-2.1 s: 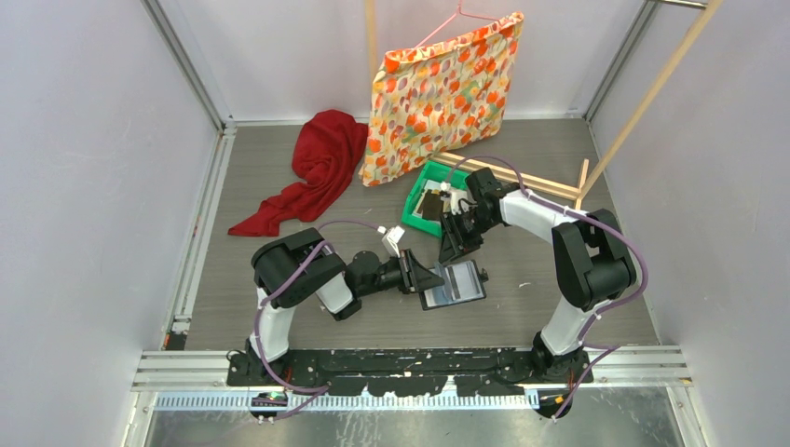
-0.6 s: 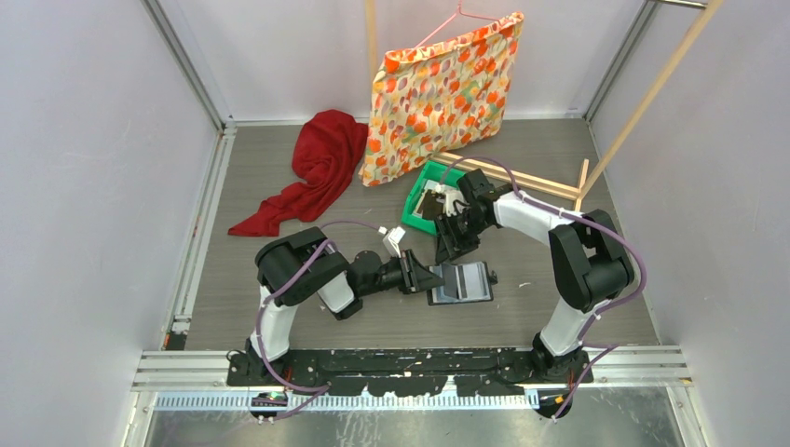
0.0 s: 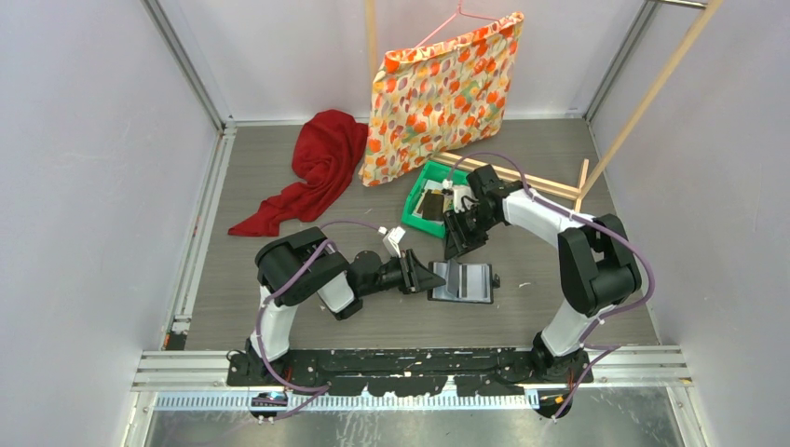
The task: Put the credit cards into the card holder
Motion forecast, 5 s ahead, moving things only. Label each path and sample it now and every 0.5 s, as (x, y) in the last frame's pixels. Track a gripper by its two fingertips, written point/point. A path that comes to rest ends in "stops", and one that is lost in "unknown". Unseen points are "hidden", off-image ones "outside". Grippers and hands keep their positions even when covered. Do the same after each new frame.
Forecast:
robot's left gripper: (441, 279)/(445, 279) (442, 281)/(446, 281) (444, 278)/(451, 280) (445, 283)/(454, 287) (454, 281)/(464, 286) (460, 283)/(470, 288) (474, 287)/(484, 292) (470, 275)/(480, 280) (446, 242)/(460, 253) (424, 165)/(451, 183) (439, 135)/(462, 145)
robot's right gripper: (447, 257)/(457, 255) (454, 258)/(463, 255) (454, 259)/(463, 256) (454, 259)/(463, 256) (454, 259)/(463, 256) (452, 259)/(464, 255) (476, 231)/(491, 226) (493, 229)/(506, 220) (489, 242)/(498, 228) (488, 203)/(498, 192) (505, 205)/(516, 201)

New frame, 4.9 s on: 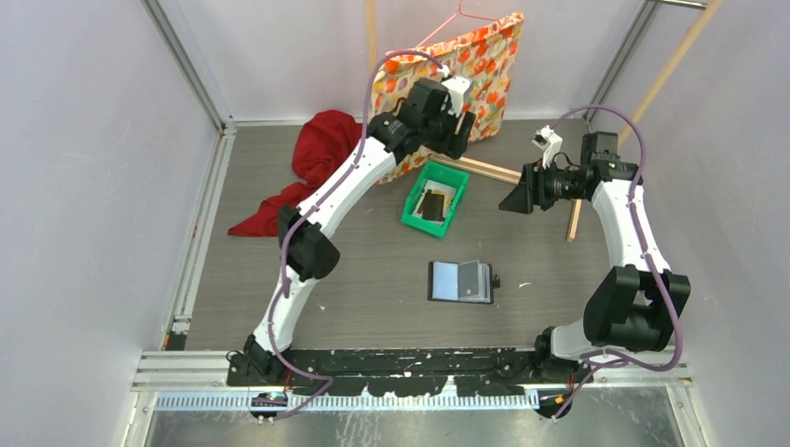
robot's left gripper: (443, 136)/(466, 147) (417, 176)/(440, 185) (422, 182)/(442, 188) (425, 182)/(447, 187) (428, 187)/(446, 192) (426, 191)/(446, 196) (424, 196)/(446, 200) (426, 199)/(446, 203) (428, 198)/(446, 202) (427, 198)/(443, 204) (420, 186)/(438, 195)

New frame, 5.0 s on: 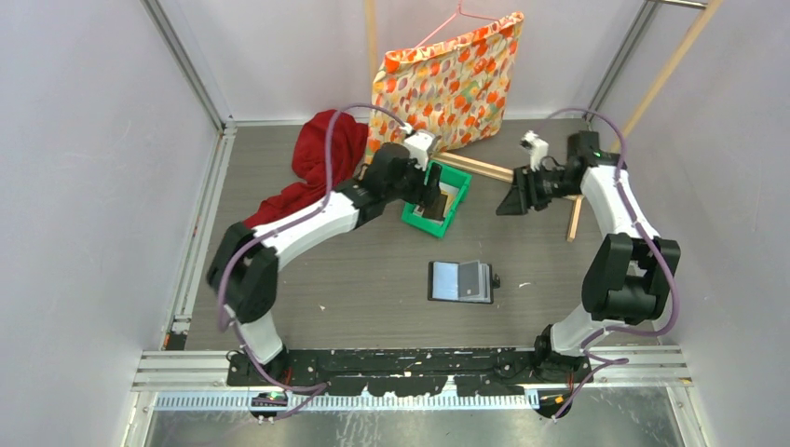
robot's left gripper: (418, 181)/(439, 191) (393, 200)/(408, 199) (398, 215)/(410, 212) (403, 213)/(415, 210) (404, 216)/(416, 214) (405, 216)/(417, 214) (405, 217)/(418, 215) (401, 207)/(413, 208) (401, 203)/(410, 198) (407, 214)/(415, 207) (408, 222)/(415, 215)
robot's right gripper: (496, 212)/(507, 207) (441, 188)/(452, 178) (434, 198)/(446, 188) (434, 205)/(446, 193) (432, 206)/(444, 195) (426, 214)/(436, 205) stops

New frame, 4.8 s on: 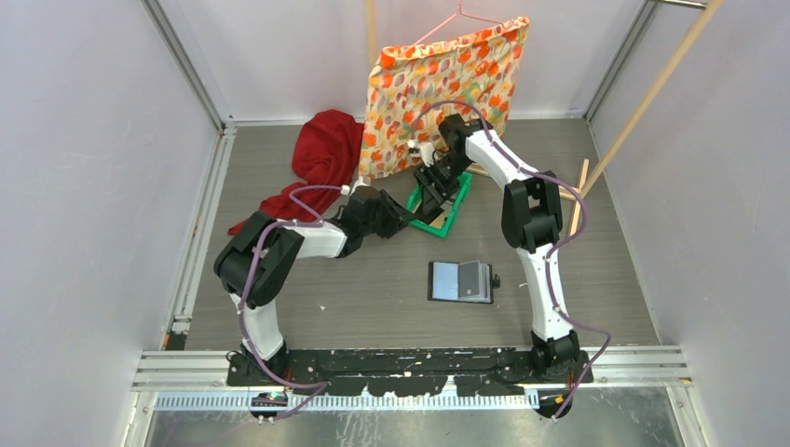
black credit card: (430, 210) (430, 210) (430, 209) (435, 201) (429, 192) (397, 186) (371, 187) (369, 188) (393, 217) (428, 267) (443, 280)
robot's left gripper: (407, 222)/(414, 216) (412, 218)/(418, 212) (418, 215)/(419, 214) (422, 209)/(422, 208) (423, 200)/(423, 199) (388, 185)/(389, 185) (361, 187)/(361, 187) (358, 189)/(359, 189) (387, 210)/(388, 210) (417, 270)/(417, 270) (432, 271)/(432, 271)
robot's right gripper: (424, 214)/(434, 207) (424, 214)/(434, 207) (424, 214)/(434, 207) (426, 209)/(437, 201) (446, 195)/(448, 190) (424, 228)/(425, 227) (424, 230)/(425, 228) (429, 224)/(431, 222) (440, 233)/(442, 214) (468, 277)/(468, 249) (453, 282)/(450, 266)

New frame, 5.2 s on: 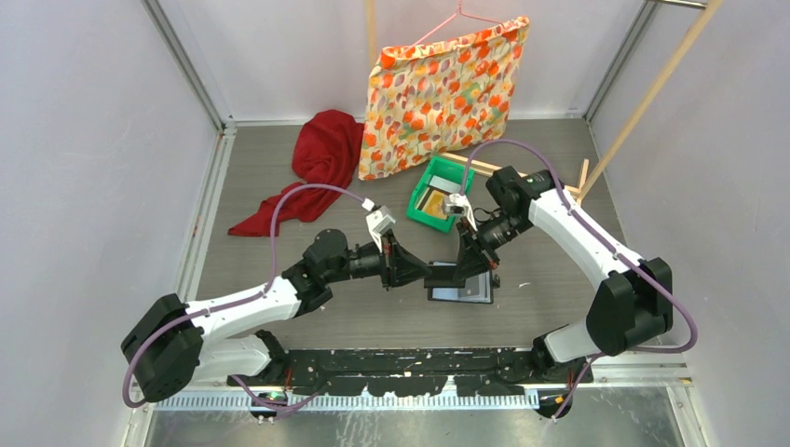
black credit card: (444, 277) (447, 285) (448, 287) (449, 288) (429, 298) (440, 280) stops
robot's left gripper: (430, 269)/(432, 272) (425, 259)/(430, 292) (436, 276)/(439, 291) (440, 290)/(440, 290) (420, 304)/(420, 304) (436, 284)/(436, 284) stops
robot's right gripper: (453, 279)/(453, 278) (456, 285)/(456, 285) (456, 287)/(456, 287) (458, 289)/(456, 285) (473, 267)/(477, 258) (471, 275)/(472, 274) stops

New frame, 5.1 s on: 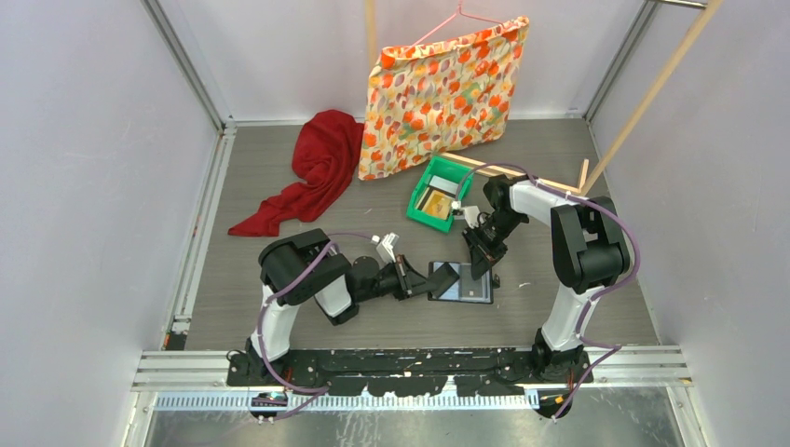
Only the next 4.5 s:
robot's left gripper: (437, 284)/(438, 284) (433, 281)/(434, 281) (438, 282)/(438, 282) (438, 284)/(438, 284) (447, 286)/(448, 286) (452, 288)/(452, 288) (455, 287)/(456, 286) (454, 286)/(460, 282) (448, 283)/(457, 280) (449, 279)/(458, 278)

